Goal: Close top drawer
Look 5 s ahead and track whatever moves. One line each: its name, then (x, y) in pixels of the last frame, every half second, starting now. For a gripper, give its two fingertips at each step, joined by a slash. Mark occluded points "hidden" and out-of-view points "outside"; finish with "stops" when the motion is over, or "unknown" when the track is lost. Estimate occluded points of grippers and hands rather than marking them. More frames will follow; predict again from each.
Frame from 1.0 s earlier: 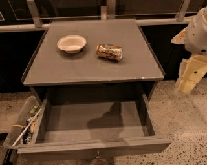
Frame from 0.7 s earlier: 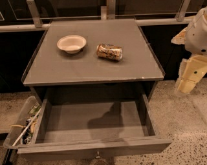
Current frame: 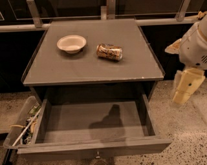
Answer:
robot gripper with yellow fingers: (165, 51)/(175, 105) (160, 76)/(166, 112) (158, 93)/(162, 117) (157, 106)/(159, 122) (156, 119)/(157, 126) (150, 126)/(151, 132) (144, 133)/(145, 138) (140, 140)/(140, 144) (137, 146)/(137, 150) (131, 151)/(131, 155) (124, 151)/(124, 155)

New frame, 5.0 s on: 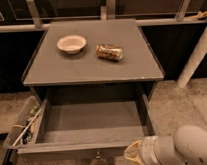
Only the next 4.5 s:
grey wooden top drawer: (95, 122) (95, 122) (95, 122) (95, 116) (95, 104) (95, 101) (95, 99) (95, 96) stops
robot gripper with yellow fingers: (124, 151)/(124, 155) (124, 152)/(124, 155) (124, 152)/(124, 156) (126, 140)/(124, 163) (124, 121)/(118, 159) (119, 117)/(115, 132) (118, 111)/(118, 113) (120, 108)/(120, 110) stops

